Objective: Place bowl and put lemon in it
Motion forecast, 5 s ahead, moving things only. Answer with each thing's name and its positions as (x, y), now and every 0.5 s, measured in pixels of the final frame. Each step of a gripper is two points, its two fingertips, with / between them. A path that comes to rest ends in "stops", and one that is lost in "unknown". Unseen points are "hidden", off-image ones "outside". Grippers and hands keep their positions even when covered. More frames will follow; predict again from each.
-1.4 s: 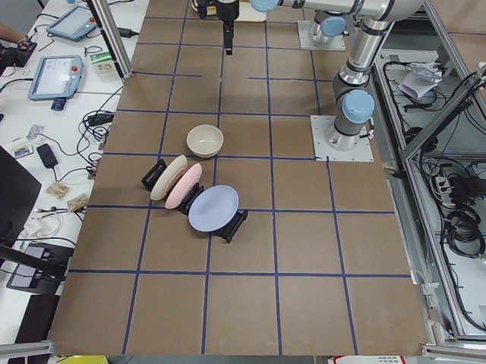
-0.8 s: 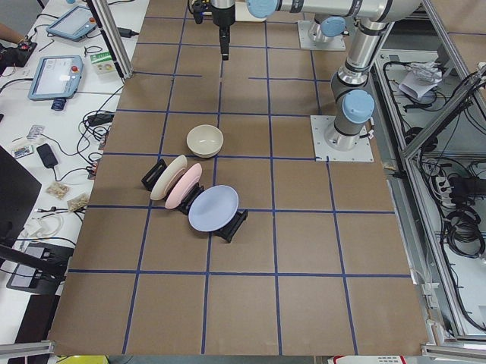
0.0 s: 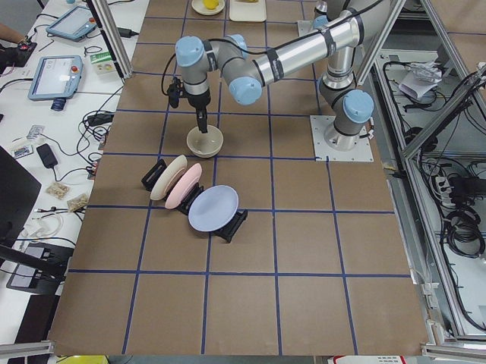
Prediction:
cream bowl: (205, 141) (205, 141) (205, 141) (205, 141) (206, 141) (206, 140) (207, 120) (208, 91) (216, 65) (218, 66) (219, 68)
right gripper: (204, 133)/(204, 127) (203, 151)/(203, 145) (203, 163)/(203, 157) (204, 164)/(204, 157) (204, 161)/(204, 156) (204, 158)/(204, 155) (205, 136)/(205, 133) (206, 106)/(206, 103) (214, 79)/(214, 77) stops

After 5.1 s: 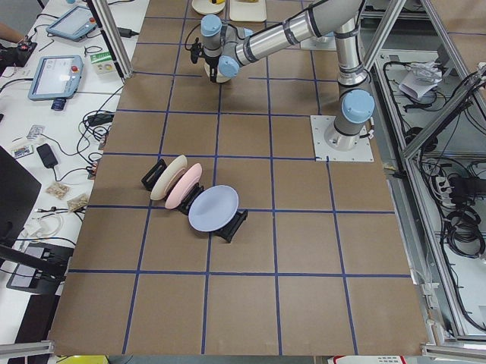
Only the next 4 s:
yellow lemon: (215, 1) hidden hidden (220, 63) (222, 66) (223, 69) stops
right gripper: (213, 82)/(213, 79) (215, 72)/(215, 68) (217, 66)/(217, 61) (219, 64)/(219, 60) stops
left gripper: (213, 3)/(214, 0) (214, 23)/(215, 19) (215, 43)/(216, 37) (214, 62)/(216, 56) (215, 71)/(217, 65) (216, 74)/(219, 68) (216, 74)/(218, 68) (217, 62)/(218, 54) (220, 41)/(220, 34)

